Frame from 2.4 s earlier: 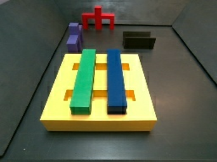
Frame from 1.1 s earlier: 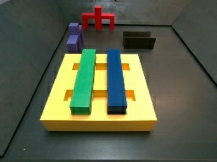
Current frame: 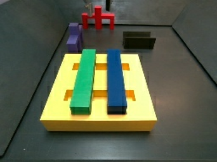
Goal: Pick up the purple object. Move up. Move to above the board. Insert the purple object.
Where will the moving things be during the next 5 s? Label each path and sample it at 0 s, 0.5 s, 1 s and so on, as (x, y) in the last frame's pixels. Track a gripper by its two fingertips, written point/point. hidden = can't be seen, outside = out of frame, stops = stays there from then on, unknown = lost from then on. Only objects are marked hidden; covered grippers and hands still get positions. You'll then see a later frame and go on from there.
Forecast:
robot gripper: (91, 16)/(108, 11) (80, 16)/(102, 13) (75, 13)/(100, 13) (75, 11)/(99, 15) (77, 12)/(96, 18) (80, 13)/(92, 22) (79, 17)/(85, 27) (77, 22)/(76, 32) (76, 25)/(72, 35) (78, 25)/(73, 36) (77, 27)/(73, 37)

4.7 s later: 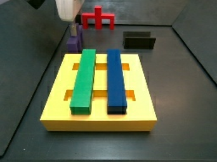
purple three-legged block: (75, 38) (75, 38) (75, 39) (76, 37) (77, 34) (74, 20) (72, 3) (91, 2) (111, 2) (118, 1) (108, 0)
robot gripper: (78, 26)/(74, 36) (76, 27)/(73, 36) (75, 29)/(73, 34) (77, 28)/(74, 32) (78, 24)/(75, 28) (76, 14)/(73, 18) outside outside outside outside outside

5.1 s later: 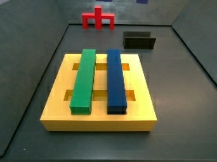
purple three-legged block: (106, 0) (103, 1) (99, 8) (97, 36) (97, 52) (96, 61) (97, 67) (98, 72) (98, 76) (99, 80) (100, 82)
robot gripper: outside outside outside (84, 36)/(109, 35) (84, 41)/(108, 41) (84, 51)/(107, 51) (86, 58)/(109, 59) (87, 63)/(109, 64) (88, 68)/(109, 68) (89, 72)/(110, 73) (91, 74)/(112, 75)

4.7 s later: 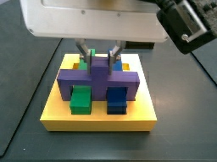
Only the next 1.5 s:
purple three-legged block: (99, 82) (101, 82) (101, 85) (100, 87)
robot gripper: (89, 74)/(110, 75) (92, 74)/(113, 75) (92, 78)/(112, 79) (90, 81)/(110, 81)

